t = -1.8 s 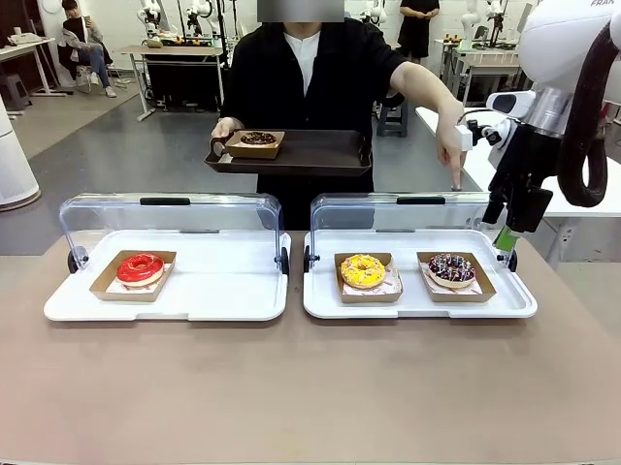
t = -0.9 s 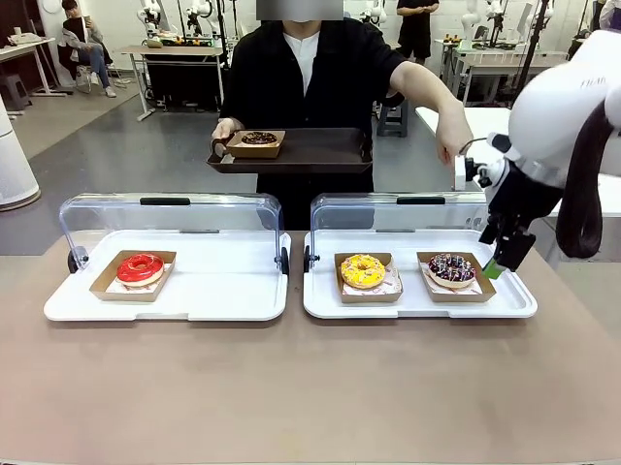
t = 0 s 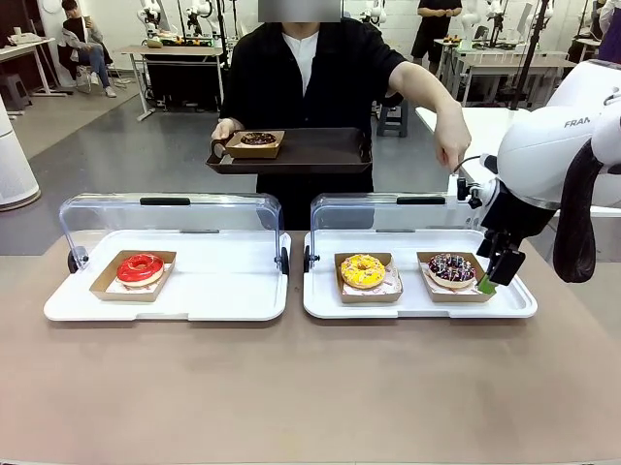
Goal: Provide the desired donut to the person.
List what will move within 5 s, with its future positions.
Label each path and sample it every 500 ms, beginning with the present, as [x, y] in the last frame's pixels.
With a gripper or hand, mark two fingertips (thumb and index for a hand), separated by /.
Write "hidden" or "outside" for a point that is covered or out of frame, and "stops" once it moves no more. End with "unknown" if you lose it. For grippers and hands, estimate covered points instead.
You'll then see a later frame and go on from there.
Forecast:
boxed chocolate donut with white and pink sprinkles: [455, 276] [455, 276] [455, 276] [455, 276] [455, 276] [455, 276] [455, 276] [458, 276] [459, 276] [478, 252] [501, 222]
human hand on the right: [443, 163]/[454, 185] [444, 162]/[456, 186] [445, 161]/[457, 187] [446, 161]/[458, 188] [447, 162]/[459, 189] [447, 163]/[459, 190] [447, 164]/[459, 191] [446, 164]/[458, 191] [445, 163]/[457, 189] [430, 152]/[438, 173] [410, 138]/[413, 152]
robot's right gripper: [483, 258]/[483, 290] [485, 261]/[493, 294] [480, 265]/[493, 296] [476, 276]/[485, 306] [475, 283]/[483, 313] [477, 286]/[484, 312] [478, 293]/[480, 303] [479, 298]/[479, 298] [479, 294]/[479, 295] [508, 272]/[508, 273] [542, 238]/[542, 238]

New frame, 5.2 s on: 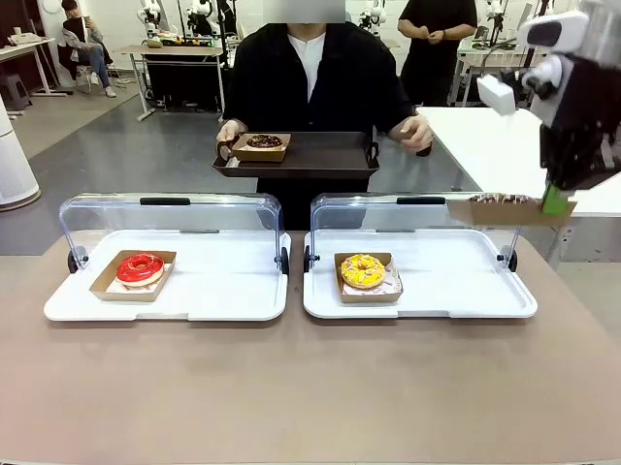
boxed chocolate donut with white and pink sprinkles: [510, 210] [496, 167] [491, 158] [492, 159] [492, 159] [485, 152] [427, 133] [367, 140] [341, 145] [341, 146] [340, 151]
boxed chocolate donut with golden sprinkles: [262, 147] [265, 149] [265, 147] [261, 148] [257, 165] [258, 173] [254, 173] [251, 170] stops
dark serving tray with handles: [296, 155] [301, 157] [302, 155] [300, 156] [301, 176] [306, 185] [302, 184] [299, 182] stops
human hand on the left: [230, 139]/[224, 151] [232, 140]/[227, 154] [231, 139]/[227, 152] [225, 140]/[220, 154] [215, 154]/[210, 173] [213, 161]/[210, 182] [210, 160]/[206, 182] [208, 158]/[203, 179] [209, 156]/[203, 176] stops
human hand on the right: [403, 133]/[404, 144] [378, 139]/[380, 153] [371, 137]/[376, 153] [375, 139]/[381, 154] [384, 153]/[393, 173] [390, 161]/[401, 181] [387, 160]/[398, 180] [388, 157]/[396, 176] [393, 154]/[395, 171] stops
robot's right gripper: [550, 211]/[550, 211] [526, 158]/[526, 158] [522, 154]/[522, 154] [523, 154]/[523, 154] [523, 154]/[523, 154] [518, 149]/[518, 149] [457, 121]/[457, 122] [384, 135]/[384, 135] [361, 143]/[361, 143] [361, 143]/[361, 143] [360, 150]/[360, 150]

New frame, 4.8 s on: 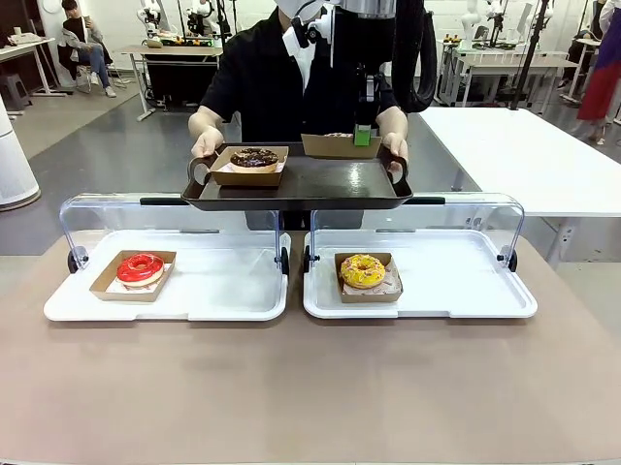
boxed chocolate donut with white and pink sprinkles: [342, 146] [338, 158] [339, 169] [339, 172] [335, 170] [332, 169] [331, 165] [343, 153] [381, 140] [430, 128] [458, 122]
boxed chocolate donut with golden sprinkles: [249, 166] [249, 166] [249, 166] [248, 166] [245, 165] [242, 164] [240, 161] [258, 151] [308, 143] [383, 136] [442, 136]
dark serving tray with handles: [298, 177] [296, 177] [296, 178] [294, 178] [291, 176] [288, 174] [287, 171] [303, 161] [349, 149] [410, 138] [454, 134]
human hand on the left: [207, 154]/[201, 173] [207, 154]/[201, 173] [207, 154]/[201, 174] [206, 153]/[200, 174] [202, 152]/[197, 172] [199, 154]/[194, 171] [197, 151]/[192, 168] [218, 142]/[213, 158] [270, 136]/[270, 152] [351, 135]/[356, 151] [421, 140]/[429, 153]
human hand on the right: [394, 153]/[395, 171] [393, 153]/[394, 171] [392, 154]/[394, 172] [391, 154]/[393, 172] [387, 151]/[389, 170] [382, 151]/[385, 168] [381, 147]/[383, 164] [385, 141]/[389, 157] [392, 127]/[404, 138] [409, 113]/[427, 120] [421, 109]/[440, 114]
robot's right gripper: [361, 144]/[361, 144] [356, 159]/[356, 159] [358, 164]/[358, 169] [358, 156]/[359, 173] [360, 149]/[361, 172] [363, 143]/[365, 165] [445, 90]/[450, 106] [515, 124]/[522, 137] [528, 145]/[539, 160] stops

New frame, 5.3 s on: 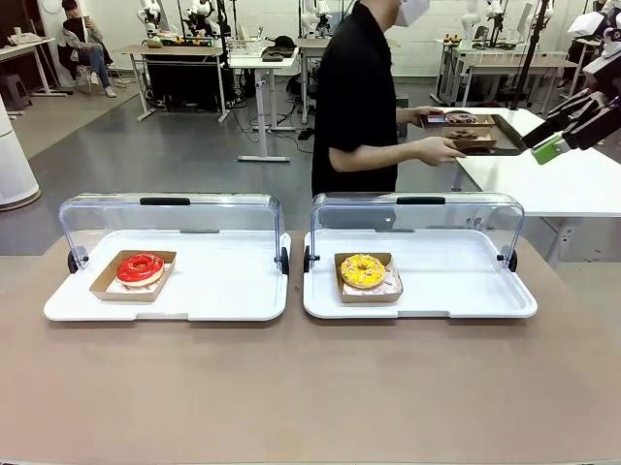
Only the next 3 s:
boxed chocolate donut with white and pink sprinkles: [468, 121] [494, 138] [513, 145] [516, 152] stops
boxed chocolate donut with golden sprinkles: [469, 138] [507, 155] [527, 164] [530, 171] stops
dark serving tray with handles: [474, 134] [507, 150] [525, 159] [525, 166] stops
human hand on the left: [455, 144]/[465, 156] [499, 165]/[508, 172] [524, 171]/[529, 181] [527, 178]/[534, 189] stops
human hand on the right: [424, 110]/[442, 113] [453, 126]/[466, 131] [472, 133]/[484, 138] [475, 138]/[488, 141] [477, 139]/[490, 139] stops
robot's right gripper: [526, 145]/[535, 159] [565, 121]/[572, 137] [554, 114]/[575, 128] [557, 113]/[582, 126] stops

